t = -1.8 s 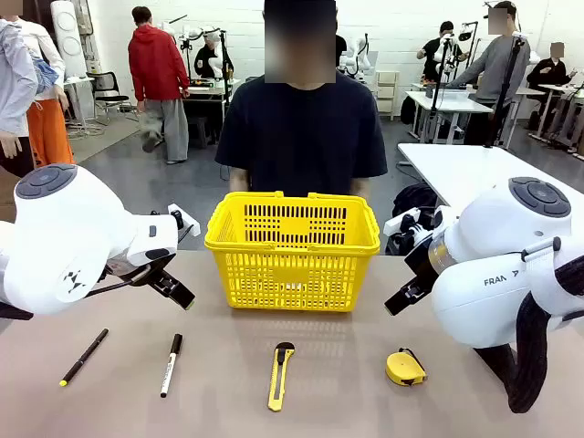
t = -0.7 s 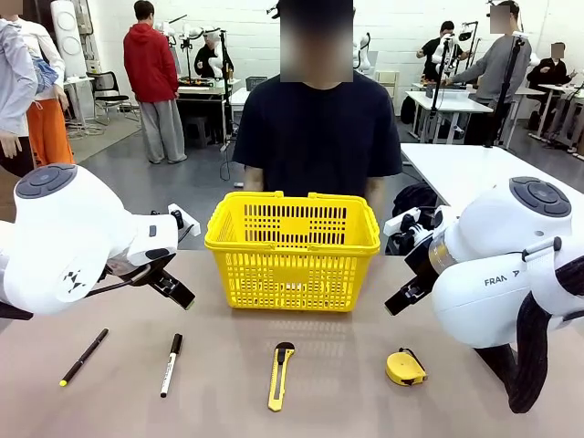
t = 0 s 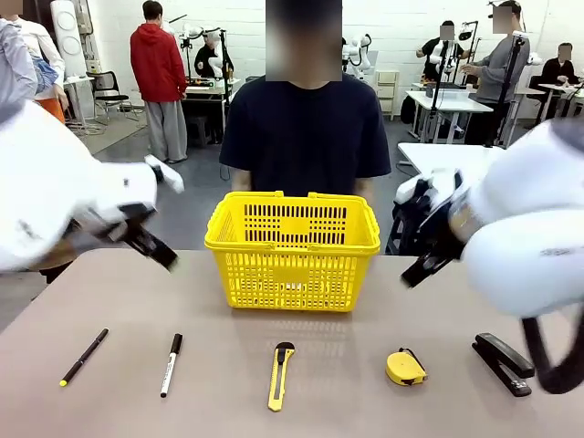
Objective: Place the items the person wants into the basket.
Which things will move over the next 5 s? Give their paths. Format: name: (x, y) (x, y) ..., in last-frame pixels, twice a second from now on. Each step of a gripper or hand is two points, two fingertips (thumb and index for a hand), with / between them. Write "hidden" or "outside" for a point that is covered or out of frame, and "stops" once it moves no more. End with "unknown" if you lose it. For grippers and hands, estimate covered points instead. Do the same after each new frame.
person's hand: outside outside outside outside outside outside outside (268, 158)/(279, 172) (279, 200)/(283, 224) (284, 241)/(281, 274) (277, 252)/(274, 286)
robot's left gripper: (176, 272)/(146, 251) (91, 178)/(52, 147) (94, 164)/(57, 133) (6, 148)/(22, 138) outside outside outside outside outside outside outside
robot's right gripper: (434, 264)/(403, 287) (574, 149)/(523, 182) outside/(530, 154) outside outside outside outside outside stops

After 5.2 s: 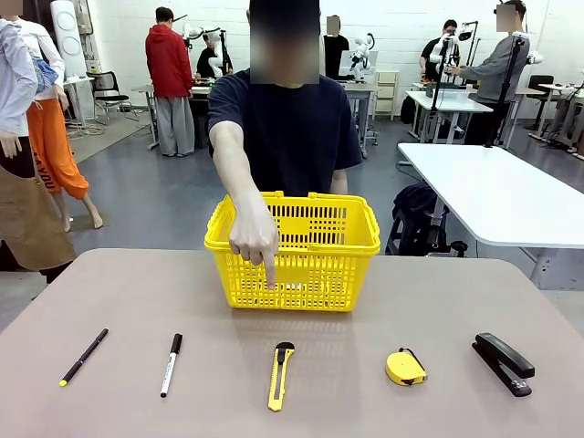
person's hand: (274, 254)/(271, 287) (273, 251)/(270, 284) (274, 246)/(271, 279) (283, 243)/(280, 275) (287, 244)/(283, 275) (285, 245)/(283, 276) outside outside outside outside outside
robot's left gripper: outside (177, 173)/(165, 143) (253, 265)/(217, 238) (269, 295)/(229, 270) (269, 296)/(230, 271) (279, 312)/(232, 294) (290, 367)/(239, 358) (295, 378)/(245, 369) (303, 382)/(255, 375) (294, 382)/(272, 379) (291, 375)/(283, 374)

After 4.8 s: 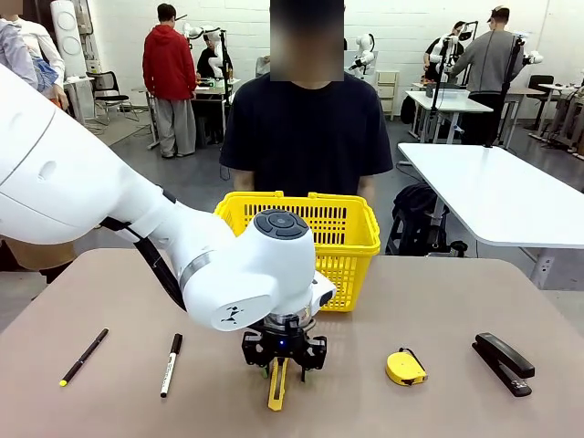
yellow utility knife: (280, 376) (285, 374) (288, 365) (258, 254) (248, 198) (256, 194) (265, 190) (271, 202) (276, 217) (277, 241) (279, 274)
robot's left gripper: (304, 377)/(269, 373) (293, 373)/(279, 371) (298, 368)/(285, 366) (260, 268)/(247, 261) (277, 165)/(268, 159) (276, 175)/(268, 169) (269, 194)/(262, 188) (271, 196)/(263, 191) (282, 223)/(275, 217) (285, 233)/(276, 226) (288, 237)/(274, 225)

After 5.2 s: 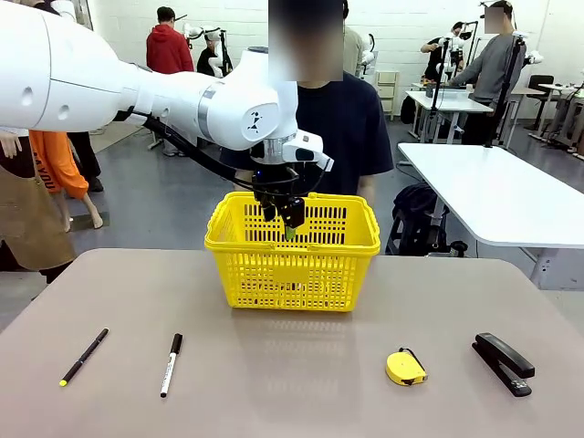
person's hand: outside outside outside outside outside outside outside outside outside (246, 165)/(254, 179) (194, 181)/(187, 200)
robot's left gripper: (290, 238)/(271, 222) (292, 229)/(268, 211) (228, 223)/(200, 202) (184, 275)/(155, 248) (186, 273)/(156, 246) (184, 272)/(155, 244) (3, 214)/(21, 189) outside outside stops

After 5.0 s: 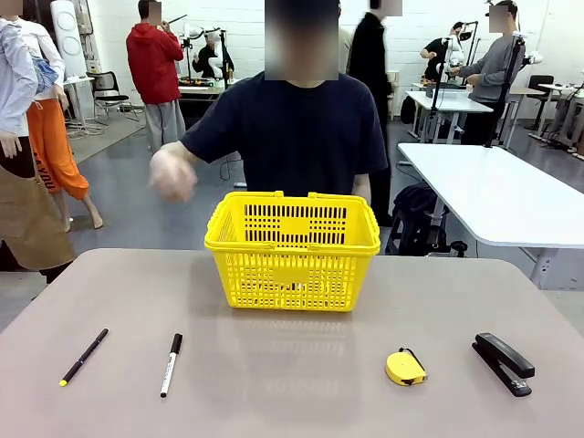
person's hand: (194, 181)/(187, 200) (129, 271)/(109, 296) (121, 269)/(101, 295) (122, 269)/(102, 295) (122, 268)/(103, 295) (129, 262)/(110, 288) (131, 260)/(112, 285) (132, 261)/(112, 285) (151, 254)/(135, 277) (224, 222)/(225, 239) outside
robot's left gripper: outside outside outside (24, 155)/(7, 140) (102, 249)/(71, 238) (95, 293)/(64, 277) (97, 322)/(64, 308) (100, 337)/(67, 322) (98, 354)/(65, 340) stops

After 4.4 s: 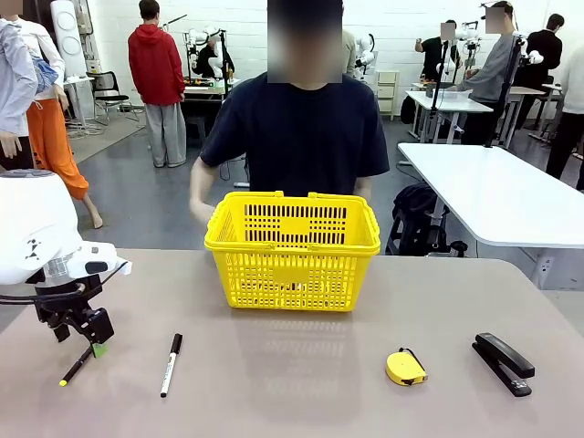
black pen with yellow tip: (84, 357) (84, 357) (84, 357) (84, 357) (84, 357) (84, 357) (77, 349) (58, 330) (35, 287) (36, 288) (80, 205)
robot's left gripper: (98, 354)/(64, 340) (98, 356)/(65, 342) (109, 360)/(73, 347) (113, 343)/(75, 332) (107, 345)/(76, 337) (96, 352)/(80, 349) (89, 354)/(84, 353) (79, 342)/(75, 340) (42, 288)/(38, 285) (42, 289)/(39, 286) (82, 216)/(78, 213)

